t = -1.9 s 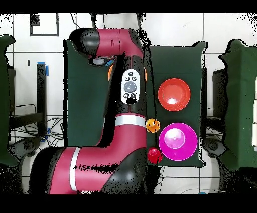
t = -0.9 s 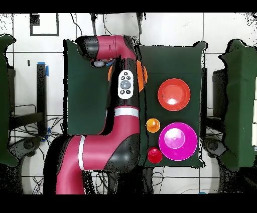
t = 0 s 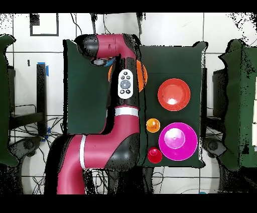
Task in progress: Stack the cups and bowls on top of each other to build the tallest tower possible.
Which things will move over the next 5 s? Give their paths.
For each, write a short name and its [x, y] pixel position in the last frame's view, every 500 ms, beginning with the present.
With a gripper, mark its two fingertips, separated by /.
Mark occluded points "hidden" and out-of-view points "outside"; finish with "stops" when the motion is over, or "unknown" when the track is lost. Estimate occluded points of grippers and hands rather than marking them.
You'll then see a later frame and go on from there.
translucent blue bowl: [105, 56] [105, 56] [105, 56] [105, 56] [105, 56] [105, 56] [104, 55] [104, 54] [101, 54] [92, 51] [85, 47]
gripper: [103, 58]/[110, 57] [105, 55]/[113, 54] [111, 51]/[119, 51] [111, 52]/[118, 51] [111, 57]/[119, 56] [112, 59]/[119, 59] [114, 58]/[116, 58] [113, 54]/[113, 54] [111, 53]/[111, 53] [103, 52]/[103, 52] [98, 49]/[98, 49]

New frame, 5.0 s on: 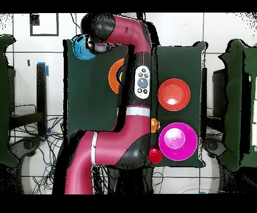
translucent blue bowl: [85, 47] [84, 54] [95, 65] [113, 76] [129, 81] [131, 80] [126, 83] [123, 82] [119, 82] [120, 84] [126, 83]
gripper: [98, 49]/[98, 49] [98, 58]/[98, 58] [108, 70]/[108, 70] [130, 80]/[130, 80] [147, 83]/[147, 83] [145, 80]/[145, 80] [138, 82]/[138, 82] [136, 81]/[136, 81] [132, 80]/[132, 80] [132, 81]/[132, 81] [137, 80]/[137, 80]

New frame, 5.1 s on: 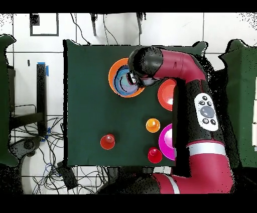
translucent blue bowl: [127, 83] [125, 80] [121, 81] [121, 81] [123, 75] [123, 75] [121, 76] [122, 78] [125, 79] [125, 78] [127, 77]
gripper: [138, 79]/[138, 79] [136, 76]/[136, 76] [131, 77]/[131, 77] [131, 75]/[131, 75] [134, 71]/[134, 71] [133, 70]/[137, 68] [131, 72]/[139, 68] [134, 75]/[137, 73] [136, 74]/[136, 74] [136, 74]/[136, 74] [139, 73]/[139, 73]

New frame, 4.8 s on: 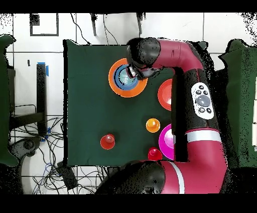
translucent blue bowl: [126, 78] [128, 77] [128, 77] [128, 77] [128, 77] [128, 77] [128, 77] [127, 77] [129, 79] [132, 83] [132, 81]
gripper: [138, 73]/[138, 73] [140, 72]/[140, 72] [140, 72]/[140, 72] [140, 72]/[140, 72] [140, 72]/[140, 72] [140, 73]/[140, 73] [139, 72]/[139, 72] [139, 72]/[139, 72] [135, 74]/[143, 71] [136, 72]/[144, 69] [139, 71]/[140, 70]

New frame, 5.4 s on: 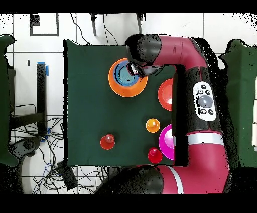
gripper: [140, 70]/[140, 70] [139, 70]/[139, 70] [139, 72]/[139, 72] [135, 74]/[143, 70] [136, 73]/[144, 70] [133, 78]/[141, 74] [136, 78]/[145, 74] [157, 79]/[166, 75] [169, 84]/[178, 80] [164, 97]/[173, 93] [158, 110]/[166, 106]

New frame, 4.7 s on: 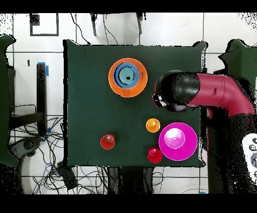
gripper: [162, 102]/[170, 98] [156, 114]/[164, 110] [154, 122]/[162, 118] [153, 122]/[161, 118] [152, 123]/[159, 118] [150, 125]/[157, 121] [148, 128]/[154, 124] [146, 130]/[152, 126] [144, 128]/[150, 123] [142, 122]/[145, 119] [143, 119]/[143, 119]

